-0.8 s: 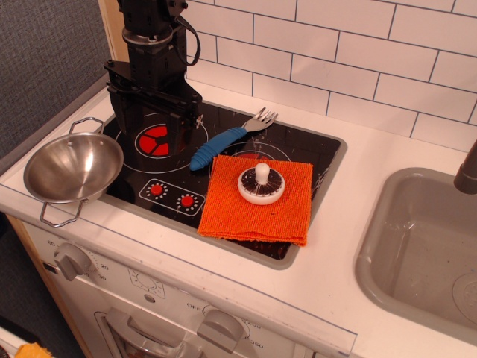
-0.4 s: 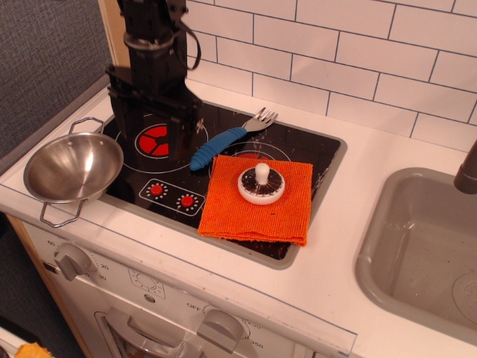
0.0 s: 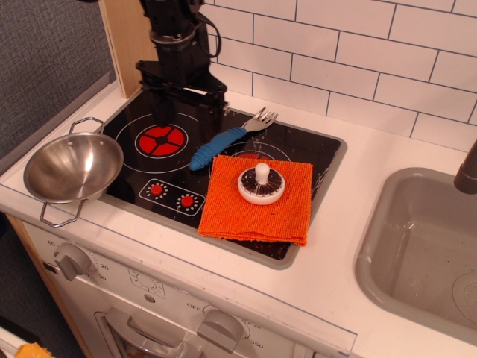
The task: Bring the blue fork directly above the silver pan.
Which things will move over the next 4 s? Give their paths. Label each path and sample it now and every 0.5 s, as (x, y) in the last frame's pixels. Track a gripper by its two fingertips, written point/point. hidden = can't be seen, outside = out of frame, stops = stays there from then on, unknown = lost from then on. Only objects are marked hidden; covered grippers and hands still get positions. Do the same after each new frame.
blue-handled fork: (230, 137) (230, 137) (230, 137) (205, 129) (179, 121) (153, 113) (148, 111) stops
black robot gripper: (163, 124)/(210, 136) (199, 129)/(240, 145) (217, 135)/(250, 151) (194, 126)/(222, 140) (170, 118)/(194, 129) (147, 109)/(166, 118) (135, 100)/(163, 109) (126, 91)/(164, 102) (121, 88)/(160, 99)

